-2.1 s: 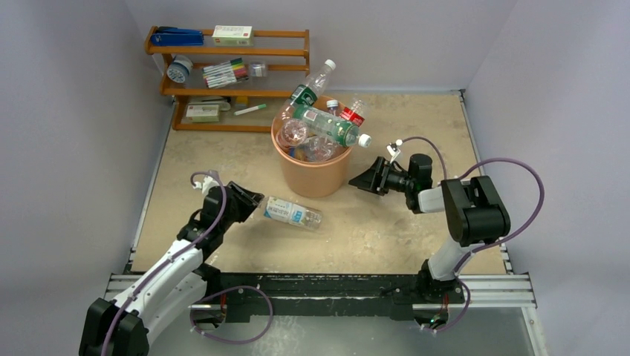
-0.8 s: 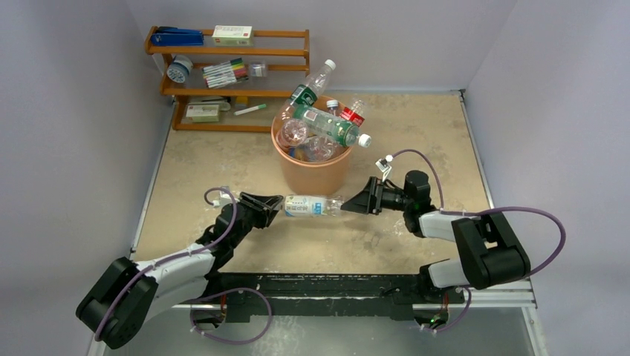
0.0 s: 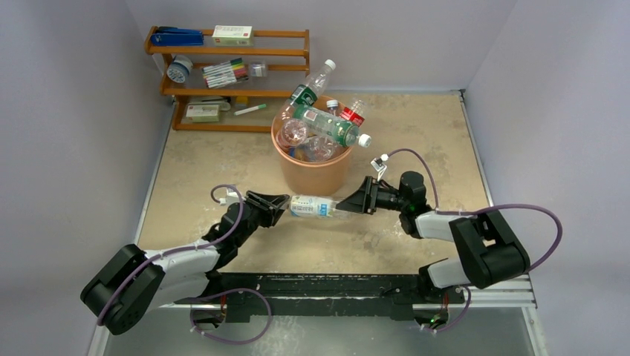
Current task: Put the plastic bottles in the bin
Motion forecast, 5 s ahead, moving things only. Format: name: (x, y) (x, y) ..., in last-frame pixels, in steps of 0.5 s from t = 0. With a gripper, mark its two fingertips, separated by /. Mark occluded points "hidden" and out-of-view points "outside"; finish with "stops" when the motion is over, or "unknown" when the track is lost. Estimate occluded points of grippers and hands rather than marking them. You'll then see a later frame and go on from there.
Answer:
clear bottle with blue and white label: (318, 207) (321, 204) (324, 203) (332, 187) (343, 134) (353, 71) (355, 77) (353, 86) (342, 95) (341, 100) (341, 105)
robot's left gripper: (286, 203)/(287, 196) (289, 202)/(291, 194) (288, 206)/(292, 194) (282, 209)/(287, 195) stops
robot's right gripper: (336, 205)/(341, 206) (340, 196)/(346, 195) (342, 199)/(349, 198) (349, 182)/(359, 177) (360, 167)/(369, 153) (368, 66)/(388, 54) (372, 70)/(392, 63) (366, 83)/(385, 75) (356, 89)/(373, 79) (344, 94)/(362, 83) (342, 92)/(365, 80)

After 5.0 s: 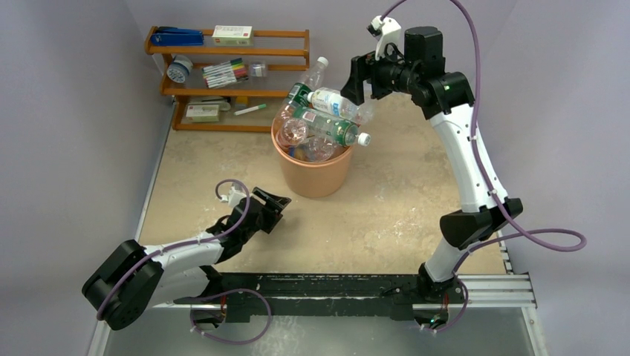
clear bottle with dark green label: (302, 90) (302, 90) (302, 90) (302, 90) hidden (364, 102) stops
robot's left gripper: (281, 213)/(289, 199) (278, 207)/(287, 193) (263, 194)/(273, 179) (275, 180)/(285, 166) (277, 179)/(287, 165) (268, 177)/(279, 163) (262, 179)/(274, 166) (259, 180)/(272, 167) (259, 180)/(271, 167) (256, 182)/(268, 168) (254, 181)/(265, 168)
robot's right gripper: (342, 91)/(366, 79) (398, 73)/(425, 74) (406, 96)/(431, 100) (403, 107)/(427, 112) (404, 110)/(428, 116) (403, 104)/(423, 114) (392, 89)/(407, 101) (368, 95)/(383, 109) (376, 83)/(390, 98) (370, 94)/(384, 111) (365, 95)/(376, 109)

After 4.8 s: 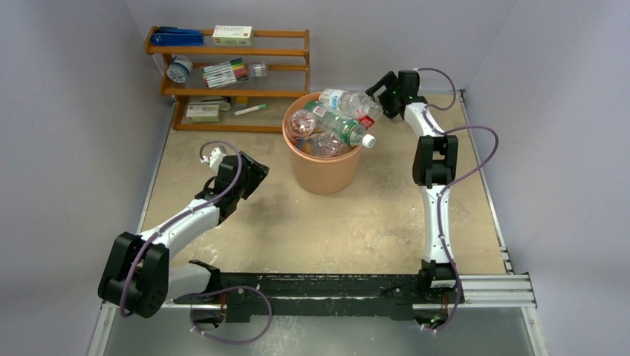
clear bottle with blue and white label: (348, 102) (348, 102) (348, 102) (348, 102) (351, 103) (355, 103) (363, 106) (376, 110) (389, 115) (399, 117) (403, 116)
clear bottle with dark green label: (364, 101) (366, 103) (382, 110) (419, 87) (417, 102) (410, 123) (422, 121) (450, 100) (478, 79) (491, 65) (475, 61)
orange bin: (323, 146) (323, 146) (323, 146) (323, 146) (326, 146) (330, 147) (340, 150) (356, 156) (372, 162) (383, 166) (389, 167)
green bottle with white cap: (339, 124) (339, 124) (339, 124) (339, 124) (343, 125) (349, 126) (361, 128) (379, 133) (398, 137) (412, 139) (419, 138)
clear bottle with red label: (361, 124) (361, 124) (361, 124) (361, 124) (365, 124) (369, 125) (372, 131) (373, 142) (374, 153) (380, 160) (389, 161)
robot's left gripper: (254, 182)/(266, 168) (253, 183)/(265, 169) (253, 177)/(265, 164) (251, 150)/(263, 137) (263, 138)/(276, 126) (277, 146)/(288, 135) (286, 149)/(298, 139) (300, 160)/(313, 151) (316, 169)/(329, 161) (327, 177)/(340, 171) (337, 180)/(351, 174)
robot's right gripper: (367, 93)/(380, 110) (366, 98)/(375, 109) (384, 101)/(395, 111) (430, 66)/(444, 76) (425, 104)/(440, 113) (416, 114)/(431, 122) (415, 116)/(429, 123) (422, 117)/(435, 124) (473, 84)/(489, 94) (507, 47)/(528, 55) (490, 43)/(514, 44)

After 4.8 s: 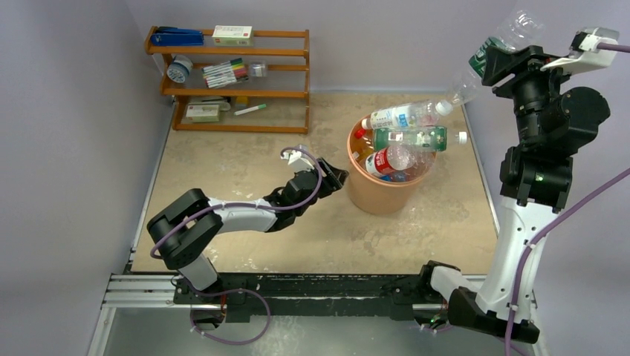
clear bottle with dark green label: (489, 61) (452, 62) (378, 80) (371, 92) (366, 103) (362, 113) (363, 118) (363, 123) stops
robot's left gripper: (333, 178)/(347, 172) (331, 180)/(347, 174) (316, 175)/(336, 168) (302, 171)/(323, 163) (302, 164)/(324, 157) stops
robot's right gripper: (494, 45)/(516, 49) (460, 51)/(481, 45) (375, 69)/(391, 59) (349, 101)/(366, 91) (362, 96)/(381, 88) (352, 110)/(370, 103) (355, 116)/(374, 110) (355, 123)/(373, 118) (351, 125)/(380, 116) (362, 112)/(397, 105) (416, 69)/(459, 73)

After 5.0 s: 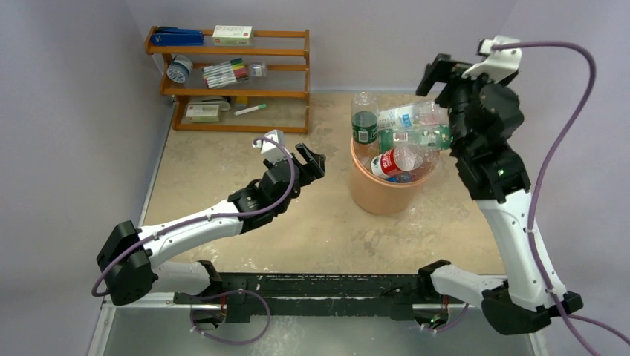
clear bottle with blue and white label: (408, 115) (408, 115) (408, 115) (408, 115) (408, 115) (400, 113) (371, 109) (342, 108) (332, 108) stops
clear bottle with dark green label: (364, 124) (364, 124) (364, 124) (364, 124) (364, 124) (356, 123) (329, 123) (304, 127) (296, 130) stops
orange bin: (391, 168) (391, 168) (391, 168) (391, 168) (391, 168) (384, 166) (360, 162) (338, 162) (331, 162) stops
green bottle with white cap: (422, 138) (422, 138) (422, 138) (422, 138) (422, 138) (414, 136) (387, 130) (361, 126) (352, 124) stops
clear bottle with red label: (393, 161) (393, 161) (393, 161) (393, 161) (393, 161) (385, 160) (361, 156) (341, 155) (336, 155) stops
robot's left gripper: (302, 163)/(323, 156) (297, 163)/(318, 155) (296, 170)/(318, 163) (294, 170)/(316, 163) (291, 176)/(312, 170) (292, 185)/(312, 178) (288, 187)/(309, 180) (276, 188)/(296, 180) (246, 193)/(268, 180) (227, 193)/(253, 179) (214, 184)/(239, 168)
robot's right gripper: (428, 64)/(471, 70) (507, 73)/(544, 92) (511, 114)/(538, 139) (503, 137)/(524, 164) (458, 166)/(472, 190) (424, 171)/(436, 191) (393, 164)/(405, 182) (369, 155)/(382, 172) (367, 148)/(384, 163) (403, 137)/(426, 148) (424, 148)/(451, 159)

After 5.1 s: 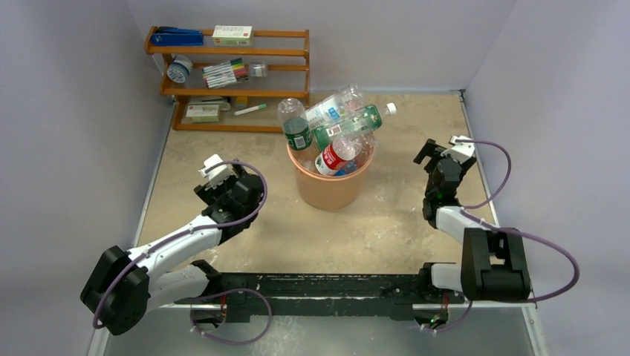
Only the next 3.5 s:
robot's left gripper: (208, 185)/(231, 169) (196, 183)/(221, 169) (189, 186)/(214, 174) (192, 180)/(217, 170) stops

